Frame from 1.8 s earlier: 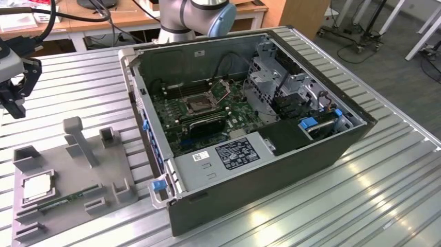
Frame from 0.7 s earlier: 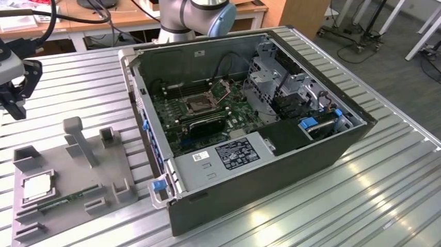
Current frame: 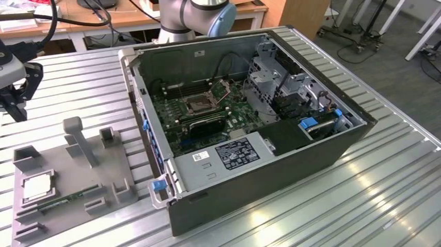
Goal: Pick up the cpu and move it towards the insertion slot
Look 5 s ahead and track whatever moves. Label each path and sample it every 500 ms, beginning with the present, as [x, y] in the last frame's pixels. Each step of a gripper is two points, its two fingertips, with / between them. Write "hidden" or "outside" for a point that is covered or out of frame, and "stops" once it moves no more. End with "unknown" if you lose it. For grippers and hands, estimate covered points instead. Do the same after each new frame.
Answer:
gripper: [67, 153]/[66, 153] [67, 154]/[66, 154] [67, 154]/[67, 154] [67, 155]/[67, 155] [67, 156]/[67, 156] [67, 158]/[67, 158] [68, 159]/[67, 159] [68, 160]/[68, 160] [69, 162]/[69, 162] [70, 164]/[70, 164] [72, 166]/[71, 166]

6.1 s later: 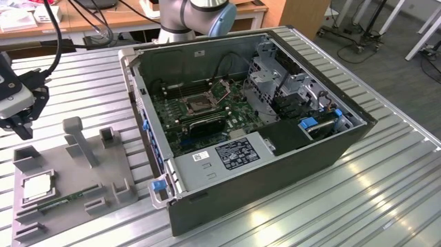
gripper: [70, 168]/[70, 168] [68, 169]/[68, 169] [66, 170]/[66, 170] [66, 170]/[66, 170] [66, 171]/[66, 171] [67, 173]/[67, 173] [68, 174]/[68, 174] stops

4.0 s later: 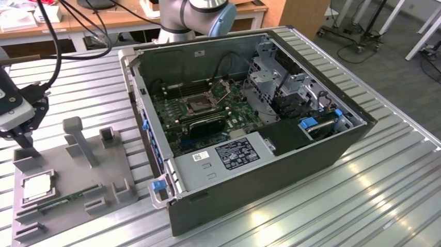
gripper: [69, 175]/[68, 175] [69, 176]/[68, 176] [68, 177]/[67, 177] [65, 178]/[65, 178] [62, 179]/[62, 179] [60, 180]/[59, 180] [57, 181]/[56, 181] [56, 182]/[56, 182] [56, 183]/[55, 183] [56, 185]/[56, 185] [56, 187]/[56, 188]

